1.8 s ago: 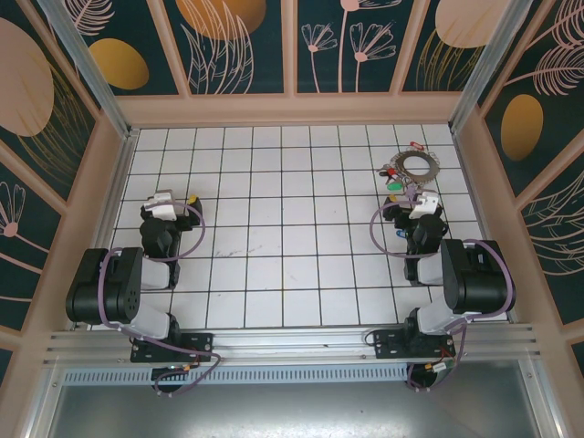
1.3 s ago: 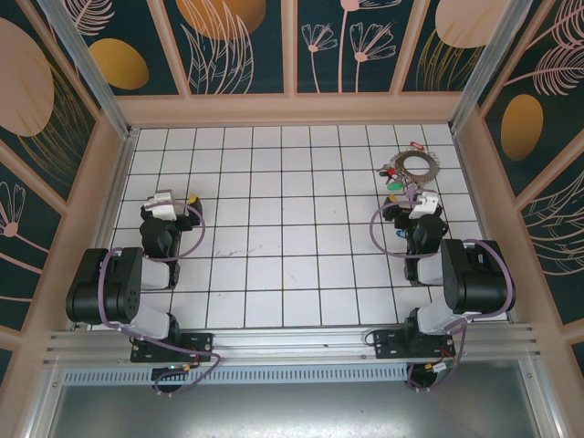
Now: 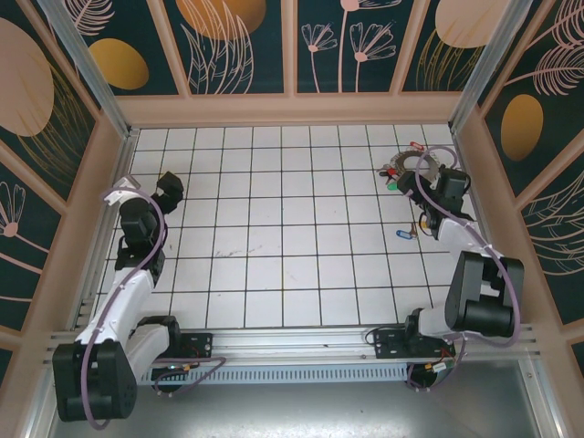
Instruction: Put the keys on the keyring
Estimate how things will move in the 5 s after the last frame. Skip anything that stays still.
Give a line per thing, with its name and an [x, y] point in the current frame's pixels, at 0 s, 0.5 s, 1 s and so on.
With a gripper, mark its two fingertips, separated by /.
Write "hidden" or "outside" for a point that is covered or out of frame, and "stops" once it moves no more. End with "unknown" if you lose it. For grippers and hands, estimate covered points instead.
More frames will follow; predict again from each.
metal keyring disc with tagged keys: [413, 169] [413, 169] [413, 169] [413, 169] [381, 178] [346, 188] [309, 206] [297, 228] stops
robot's left gripper: [144, 194]/[167, 175] [211, 186]/[231, 174] [291, 192]/[311, 188] [287, 186]/[307, 183] [284, 191]/[305, 188] [271, 191]/[293, 185] [245, 194]/[266, 182] [250, 200]/[270, 188] [270, 214]/[286, 206] [274, 219]/[289, 211] [278, 222]/[291, 215]
robot's right gripper: [406, 178]/[429, 195] [402, 170]/[423, 187] [401, 152]/[417, 166] [396, 157]/[411, 170] [370, 167]/[386, 177] [322, 181]/[340, 188] [286, 209]/[303, 211] [293, 215]/[308, 216] [323, 224]/[336, 231] [324, 218]/[334, 224] [319, 218]/[327, 222]

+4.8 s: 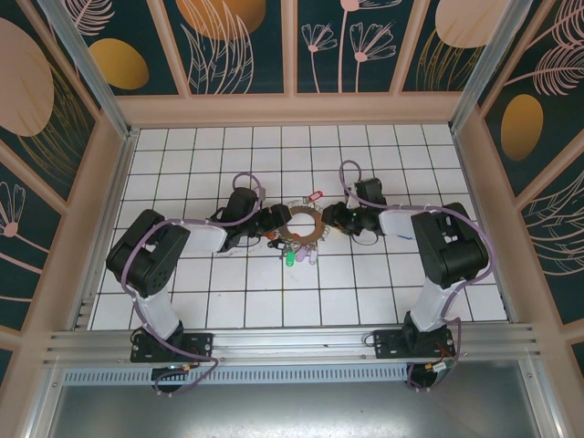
metal keyring disc with tagged keys: [299, 228] [300, 227] [301, 226] [311, 211] [318, 186] [318, 183] [316, 180] [315, 177] [317, 176] [318, 172] [313, 164]
robot's left gripper: [275, 223]/[290, 215] [279, 221]/[292, 214] [276, 221]/[290, 213] [257, 207]/[276, 195] [277, 187]/[289, 177] [291, 182]/[297, 175] [296, 180]/[298, 177] [297, 178]/[299, 175] [298, 175]/[298, 173] [298, 173]/[298, 172] [291, 162]/[291, 162]
robot's right gripper: [322, 219]/[330, 223] [317, 217]/[323, 221] [320, 216]/[321, 217] [333, 202]/[333, 202] [342, 180]/[342, 181] [342, 178]/[342, 178] [340, 175]/[340, 175] [340, 173]/[340, 174] [340, 171]/[340, 171] [347, 169]/[351, 173] [379, 158]/[391, 163]

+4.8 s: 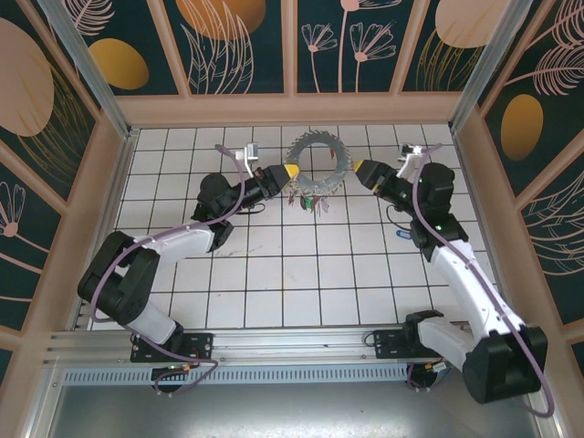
metal keyring disc with tagged keys: [318, 167] [307, 159] [309, 163] [312, 167] [313, 169] [314, 169] [314, 169] [313, 168] [311, 166] [308, 163] [305, 162]
robot's left gripper: [296, 169]/[297, 168] [285, 162]/[285, 162] [287, 160]/[288, 160] [290, 166]/[291, 167] [291, 168]/[292, 168] [291, 168]/[292, 168] [291, 166]/[293, 166] [291, 165]/[292, 165] [288, 167]/[289, 167] [285, 163]/[286, 162] [284, 163]/[285, 163]
robot's right gripper: [356, 163]/[365, 168] [384, 173]/[396, 175] [341, 204]/[346, 200] [332, 207]/[336, 204] [325, 206]/[330, 202] [322, 207]/[326, 203] [319, 201]/[323, 198] [323, 196]/[323, 196] [327, 193]/[327, 193] [327, 198]/[332, 194] [324, 201]/[327, 199]

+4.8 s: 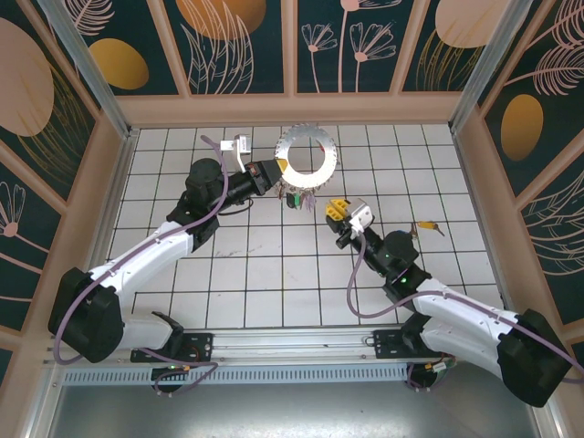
robot's right gripper: [327, 204]/[331, 201] [320, 198]/[322, 197] [316, 194]/[318, 191] [316, 190]/[321, 187] [320, 185]/[320, 185] [327, 182]/[327, 182] [319, 193]/[322, 190] [313, 192]/[318, 189] [314, 188]/[317, 186] [318, 185]/[318, 185] [321, 180]/[321, 180]

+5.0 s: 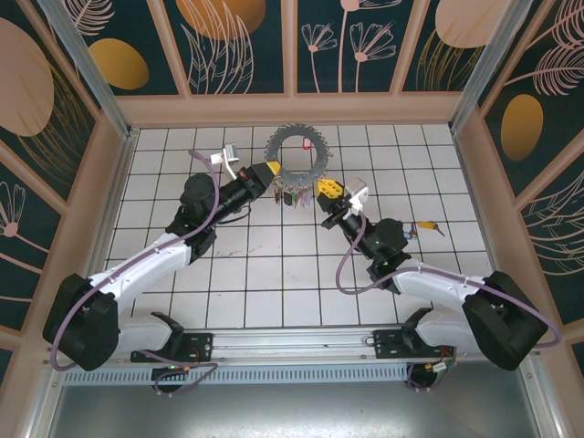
robot's right gripper: [321, 181]/[321, 181] [320, 185]/[323, 182] [327, 204]/[331, 200] [312, 197]/[315, 193] [309, 190]/[312, 187] [309, 192]/[313, 188] [311, 195]/[315, 192] [311, 195]/[314, 191] stops

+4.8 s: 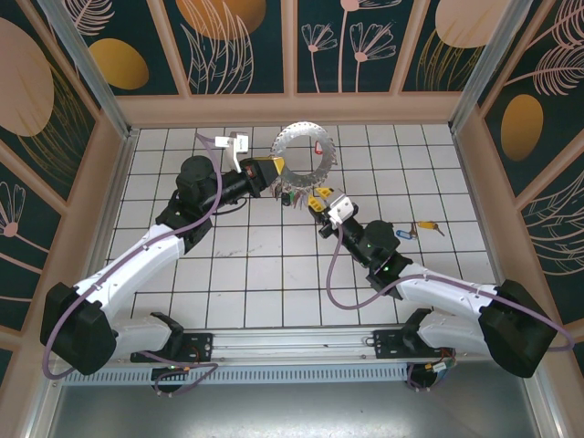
metal keyring disc with tagged keys: [302, 159] [303, 159] [303, 160] [304, 160] [304, 161] [304, 161] [305, 162] [304, 172] [303, 182] [302, 192] [330, 217]
robot's left gripper: [280, 160]/[281, 161] [281, 160]/[282, 160] [282, 161]/[283, 161] [282, 161]/[283, 161] [283, 161]/[284, 162] [283, 162]/[284, 162] [283, 162]/[284, 162] [283, 161]/[284, 161] [279, 169]/[280, 169] [277, 194]/[280, 190] [268, 210]/[275, 202]
robot's right gripper: [311, 194]/[317, 189] [312, 193]/[318, 188] [314, 191]/[318, 188] [315, 192]/[320, 189] [316, 191]/[320, 189] [316, 189]/[320, 186] [314, 189]/[317, 187] [316, 188]/[316, 188] [319, 189]/[320, 189] [323, 195]/[323, 195] [326, 201]/[326, 201]

